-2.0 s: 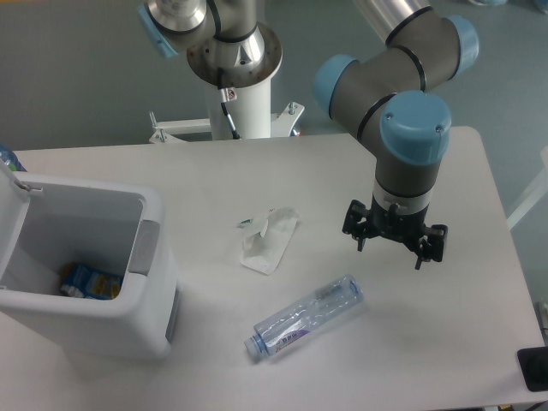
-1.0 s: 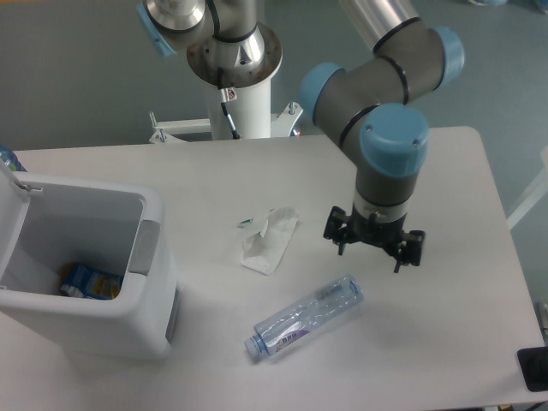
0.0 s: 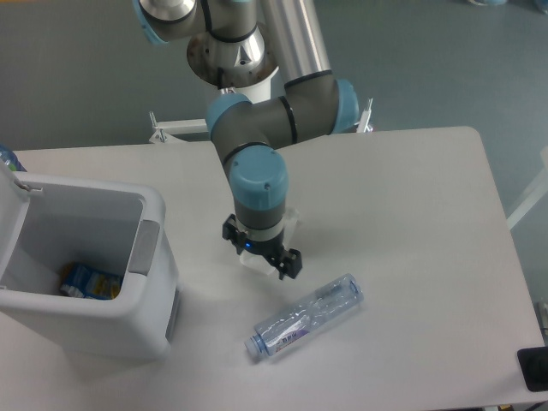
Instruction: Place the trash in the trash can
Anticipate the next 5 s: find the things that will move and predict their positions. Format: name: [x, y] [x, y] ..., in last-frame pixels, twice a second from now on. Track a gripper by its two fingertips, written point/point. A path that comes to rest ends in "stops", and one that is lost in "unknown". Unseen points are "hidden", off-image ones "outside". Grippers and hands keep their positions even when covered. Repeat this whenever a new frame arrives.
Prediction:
white plastic wrapper: [269, 239] [269, 239] [269, 238] [270, 235] [273, 253] [277, 276] [236, 277] [163, 268] [122, 274] [106, 289] [108, 299]
gripper: [287, 273]/[247, 250] [273, 245]/[237, 221] [260, 231]/[259, 230] [261, 226]/[261, 226] [265, 244]/[265, 244] [282, 250]/[282, 250] [241, 246]/[241, 246] [152, 223]/[152, 223] [108, 226]/[74, 200] [131, 240]/[66, 191] [253, 283]/[185, 242]

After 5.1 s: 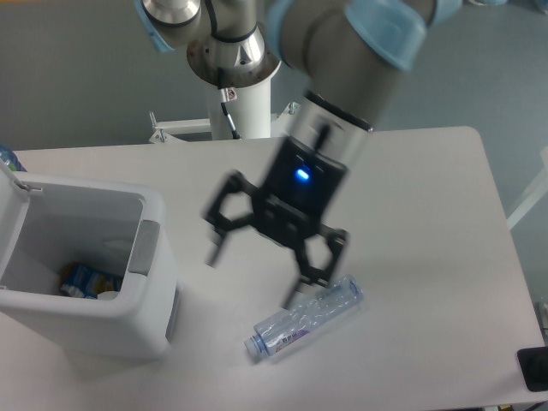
clear plastic bottle: [307, 317] [307, 317] [307, 317] [307, 317] [307, 317] [307, 317] [313, 321] [328, 332] [326, 338] [257, 309] [170, 270]
gripper: [286, 297]/[219, 259] [354, 338]/[297, 313] [313, 346]/[266, 322] [312, 348]/[268, 322] [301, 353]/[260, 326] [290, 350]/[263, 331] [289, 351]/[268, 337] [319, 368]/[296, 355] [323, 372]/[292, 359] [259, 324]/[225, 300] [177, 282]/[141, 247]

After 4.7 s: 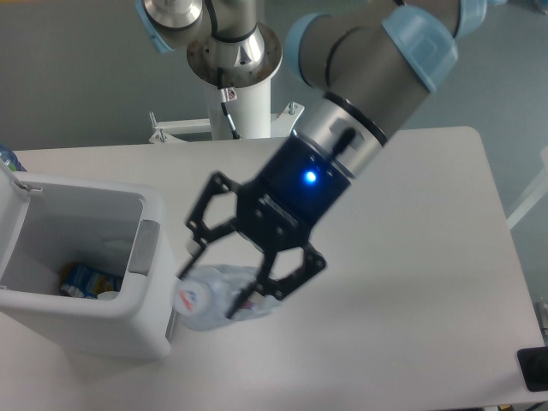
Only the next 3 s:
clear plastic bottle: [228, 295] [142, 257] [73, 230] [39, 212] [98, 275] [103, 282] [103, 282]
gripper: [229, 301]/[194, 273] [145, 259]/[110, 220] [60, 233]/[28, 190] [30, 229]/outside [48, 239]/outside [191, 255]/[129, 192] [365, 271]/[297, 246]

